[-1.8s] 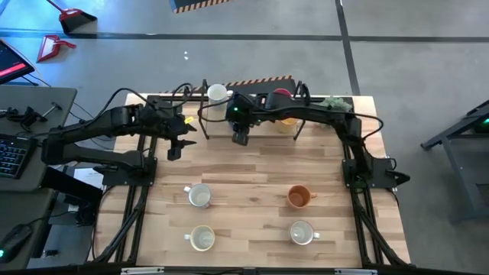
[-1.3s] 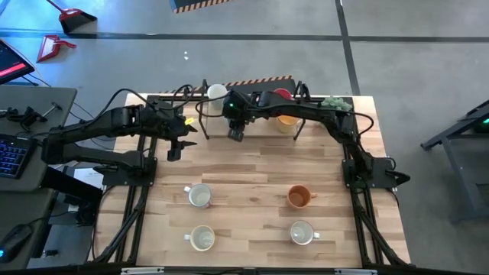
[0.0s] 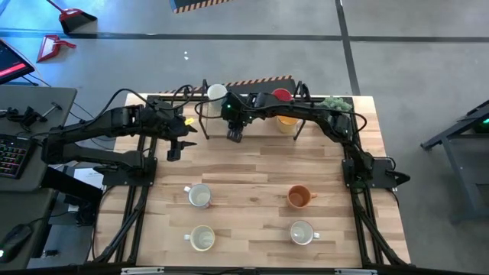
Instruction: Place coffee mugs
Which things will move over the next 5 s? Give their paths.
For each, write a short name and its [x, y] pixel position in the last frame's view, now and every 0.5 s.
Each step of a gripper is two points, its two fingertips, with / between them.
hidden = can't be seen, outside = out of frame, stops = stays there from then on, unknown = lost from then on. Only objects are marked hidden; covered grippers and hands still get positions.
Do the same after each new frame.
robot's right gripper: [229, 126]/[230, 123] [226, 124]/[226, 123] [223, 125]/[223, 125] [222, 127]/[222, 127] [223, 127]/[223, 127] [223, 126]/[223, 126] [222, 124]/[224, 121] [218, 121]/[220, 117] [233, 122]/[235, 117] [242, 116]/[244, 111] [242, 117]/[242, 116]

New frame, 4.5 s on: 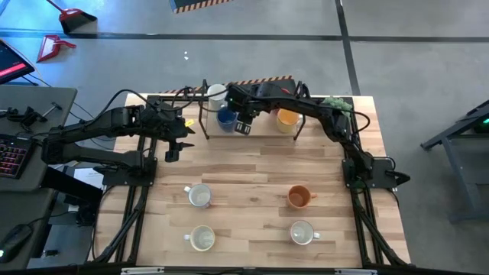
blue mug: [227, 119] [227, 119] [226, 119] [224, 119] [224, 119] [223, 120] [223, 120] [221, 121] [219, 121] stops
robot's right gripper: [242, 116]/[244, 111] [242, 117]/[242, 116] [239, 118]/[239, 118] [235, 121]/[235, 120] [237, 121]/[237, 121] [238, 114]/[238, 113] [235, 113]/[235, 113] [232, 114]/[232, 114] [228, 115]/[228, 115] [232, 121]/[232, 121] [227, 122]/[227, 122]

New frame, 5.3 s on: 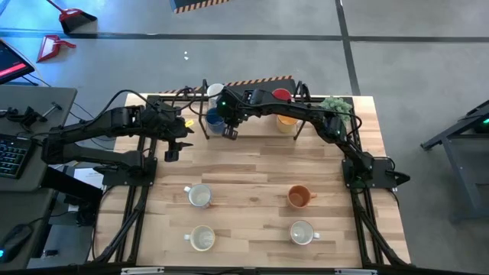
robot's left gripper: [193, 133]/[193, 144] [193, 133]/[192, 144] [193, 133]/[192, 144] [193, 133]/[193, 144] [198, 130]/[199, 141] [198, 129]/[199, 140] [199, 127]/[200, 138] [212, 140]/[211, 151] [217, 135]/[216, 147] [205, 173]/[204, 181] [203, 185]/[202, 192]
robot's right gripper: [225, 121]/[225, 121] [224, 120]/[225, 120] [227, 142]/[227, 142] [239, 133]/[239, 132] [264, 124]/[264, 123] [260, 125]/[260, 125] [284, 147]/[284, 147] [294, 155]/[294, 154] [299, 153]/[299, 153] [299, 155]/[299, 155] [299, 160]/[299, 160]

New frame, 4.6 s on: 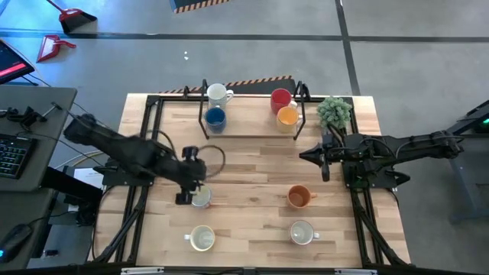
white mug with red pattern: [199, 196] [199, 196] [199, 196] [199, 196] [202, 196] [206, 196] [222, 169] [232, 139] [240, 122] stops
robot's left gripper: [205, 176]/[204, 184] [203, 185]/[202, 193] [199, 180]/[199, 188] [204, 182]/[203, 189] [204, 185]/[203, 190] [212, 187]/[211, 188] [228, 163]/[228, 164] [233, 121]/[233, 122] [245, 108]/[245, 108] [247, 112]/[247, 113] [247, 111]/[247, 112]

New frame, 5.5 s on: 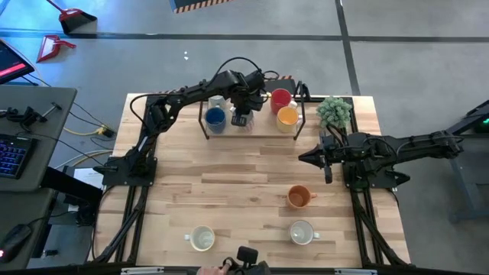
robot's left gripper: [248, 111]/[247, 112] [247, 111]/[246, 112] [246, 108]/[245, 111] [249, 97]/[248, 104] [243, 105]/[242, 114] [227, 132]/[224, 142] [216, 147]/[216, 156] [214, 150]/[215, 158] [213, 152]/[213, 161] [211, 154]/[210, 163] [210, 154]/[210, 163]
robot's right gripper: [299, 158]/[299, 158] [299, 158]/[299, 158] [299, 159]/[299, 159] [299, 160]/[299, 160] [299, 157]/[299, 157] [302, 154]/[302, 154] [296, 150]/[296, 150] [267, 122]/[267, 122] [244, 119]/[245, 116] [241, 124]/[242, 119] [239, 124]/[240, 120]

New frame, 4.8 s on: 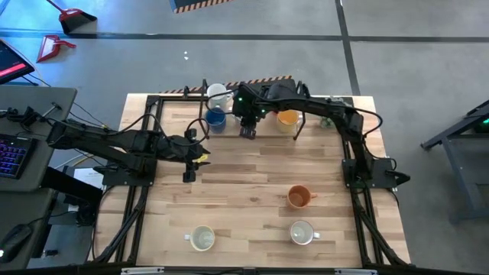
robot's right gripper: [241, 125]/[242, 120] [240, 124]/[241, 119] [240, 122]/[241, 118] [240, 124]/[240, 120] [241, 119]/[242, 118] [244, 116]/[244, 116] [247, 111]/[247, 111] [251, 107]/[251, 107] [251, 104]/[251, 104] [252, 104]/[252, 104] [246, 105]/[246, 105]

